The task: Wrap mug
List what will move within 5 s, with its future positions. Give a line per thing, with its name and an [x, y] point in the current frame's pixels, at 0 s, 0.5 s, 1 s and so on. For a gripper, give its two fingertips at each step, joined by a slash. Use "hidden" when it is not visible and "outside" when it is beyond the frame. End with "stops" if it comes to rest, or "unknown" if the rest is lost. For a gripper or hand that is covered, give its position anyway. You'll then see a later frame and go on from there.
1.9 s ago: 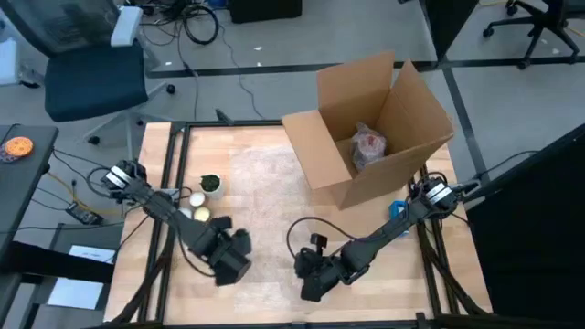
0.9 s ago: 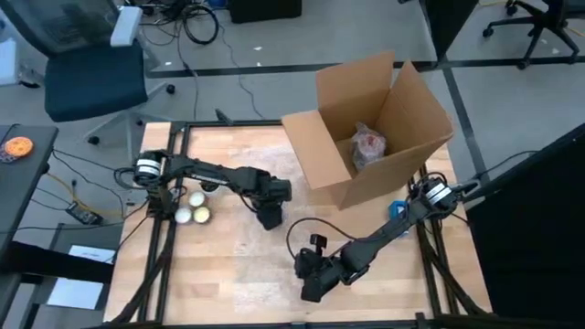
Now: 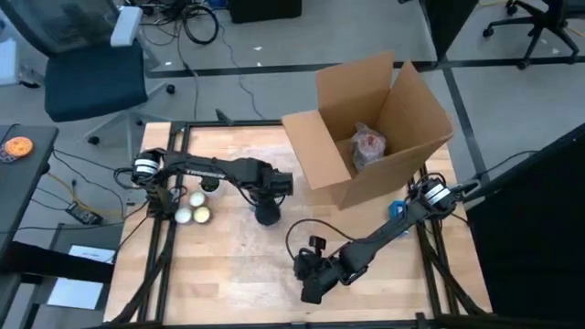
blue mug: [267, 214] [269, 218] [271, 221] [281, 224] [289, 226] [289, 227] [284, 230] [281, 232] stops
clear bubble wrap sheet: [272, 228] [273, 228] [282, 228] [289, 226] [294, 225] [291, 226] [285, 232] [282, 236] stops
left gripper: [275, 204]/[255, 204] [266, 196]/[262, 197] [261, 206]/[257, 207] [258, 208]/[255, 210] [256, 212]/[252, 215] [252, 225]/[248, 227] [248, 237]/[245, 240] [250, 240]/[246, 245] [255, 238]/[250, 245] [260, 235]/[255, 245] [263, 237]/[258, 247]
right gripper: [300, 270]/[301, 258] [300, 276]/[300, 271] [313, 273]/[312, 270] [326, 265]/[324, 261] [337, 258]/[335, 255] [337, 258]/[335, 256] [335, 265]/[332, 261] [333, 270]/[330, 266] stops

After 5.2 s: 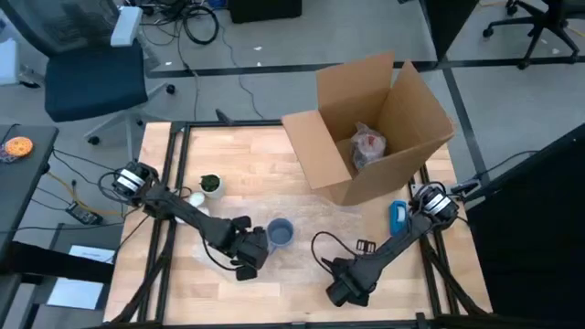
clear bubble wrap sheet: [279, 239] [279, 239] [271, 237] [263, 236] [256, 234] [255, 234] [257, 234] [257, 234] [257, 234] [258, 234] [263, 232]
left gripper: [261, 238]/[257, 249] [249, 249]/[243, 260] [251, 244]/[248, 256] [253, 239]/[253, 252] [253, 236]/[256, 249] [257, 241]/[260, 254] [271, 249]/[272, 259] [281, 245]/[283, 258] [285, 244]/[287, 253] [284, 242]/[286, 244] [284, 247]/[285, 249]
right gripper: [335, 274]/[333, 267] [334, 276]/[333, 271] [316, 267]/[315, 262] [298, 257]/[298, 253] [283, 249]/[283, 245] [281, 250]/[281, 247] [287, 256]/[287, 252] [289, 254]/[289, 251] [290, 255]/[290, 249] [293, 261]/[293, 251] [316, 265]/[316, 252]

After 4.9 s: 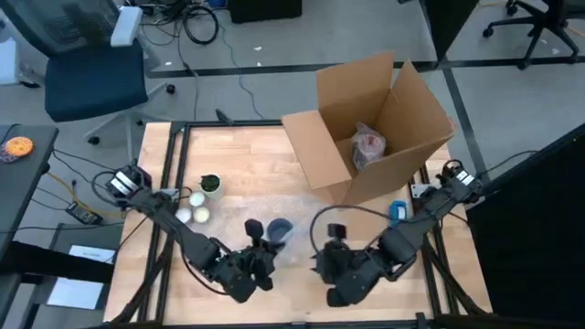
blue mug: [280, 232] [280, 234] [280, 235] [278, 241] [278, 243] [278, 242] [276, 243] [275, 244] stops
clear bubble wrap sheet: [263, 232] [262, 233] [258, 234] [258, 236] [260, 235] [261, 232] [258, 231] [254, 231] [251, 230] [254, 228] [249, 227]
left gripper: [283, 243]/[285, 246] [286, 262]/[286, 264] [287, 273]/[287, 276] [286, 279]/[286, 282] [276, 270]/[276, 273] [263, 257]/[263, 260] [258, 255]/[259, 258] [267, 271]/[266, 273] [273, 283]/[272, 286] stops
right gripper: [312, 270]/[312, 257] [331, 245]/[331, 232] [312, 234]/[315, 222] [306, 239]/[309, 228] [318, 251]/[320, 239] [324, 254]/[327, 242] [314, 243]/[318, 234] [300, 235]/[302, 228] [288, 228]/[289, 223] [287, 232]/[289, 222] [277, 236]/[279, 227]

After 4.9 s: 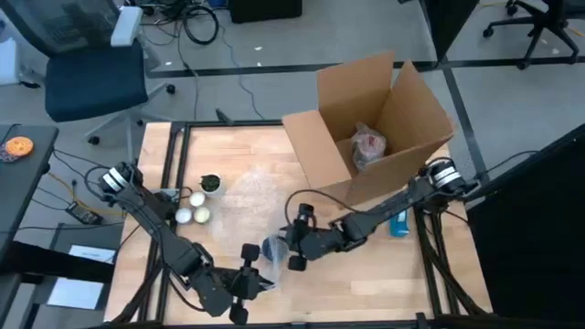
left gripper: [274, 283]/[274, 286] [275, 285]/[274, 288] [275, 286]/[274, 289] [278, 283]/[277, 285] [280, 272]/[279, 277] [279, 260]/[278, 267] [282, 252]/[280, 259] [282, 244]/[281, 249] [284, 246]/[282, 251] [283, 252]/[280, 257] [282, 257]/[280, 261]
right gripper: [277, 238]/[279, 228] [276, 230]/[277, 221] [270, 233]/[270, 228] [264, 246]/[263, 243] [271, 253]/[269, 248] [282, 253]/[280, 247] [286, 249]/[284, 242] [287, 244]/[287, 234] [282, 230]/[283, 220] [277, 235]/[277, 226] [273, 244]/[273, 238]

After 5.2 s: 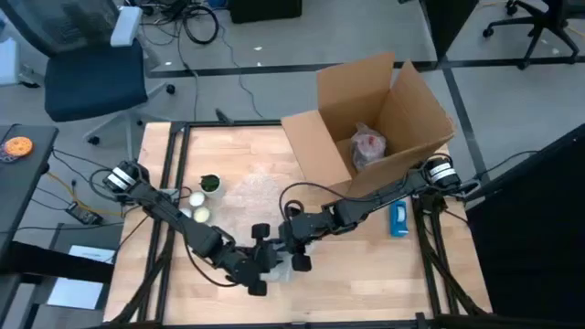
clear bubble wrap sheet: [257, 226] [257, 227] [256, 228] [258, 229] [260, 230] [263, 231] [266, 232] stops
right gripper: [271, 245]/[271, 240] [284, 248]/[283, 238] [296, 263]/[295, 250] [297, 269]/[296, 260] [298, 275]/[297, 270] [303, 281]/[300, 279] [292, 267]/[290, 264] [283, 259]/[282, 256] [278, 257]/[276, 253] [276, 256]/[274, 253] [273, 254]/[271, 250]

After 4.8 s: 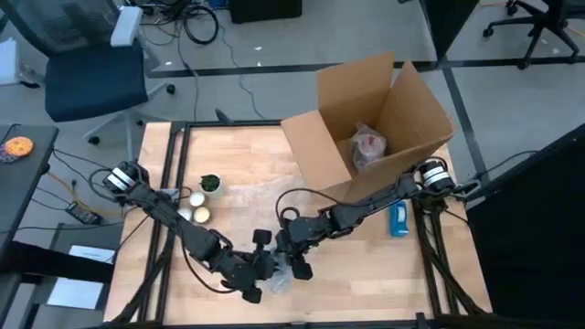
blue mug: [276, 260] [276, 260] [277, 260] [277, 260] [277, 260] [277, 260] [278, 261] [278, 261] [278, 261] [289, 256] [297, 251]
clear bubble wrap sheet: [268, 233] [269, 233] [270, 233] [270, 232] [268, 229] [268, 229] [268, 229] [268, 229] [268, 229] [285, 228] [299, 228]
left gripper: [280, 267]/[278, 271] [279, 264]/[278, 270] [279, 261]/[278, 268] [279, 259]/[278, 267] [280, 258]/[278, 266] [280, 258]/[278, 266] [278, 256]/[276, 265] [273, 249]/[270, 264] [253, 274]/[250, 286] [272, 262]/[270, 274] [287, 252]/[286, 265]
right gripper: [274, 256]/[272, 252] [270, 250]/[269, 246] [266, 244]/[265, 239] [268, 244]/[268, 238] [281, 254]/[281, 245] [285, 265]/[285, 253] [278, 265]/[278, 254] [282, 267]/[281, 251] [282, 267]/[282, 251] [290, 260]/[287, 244] [295, 255]/[292, 239]

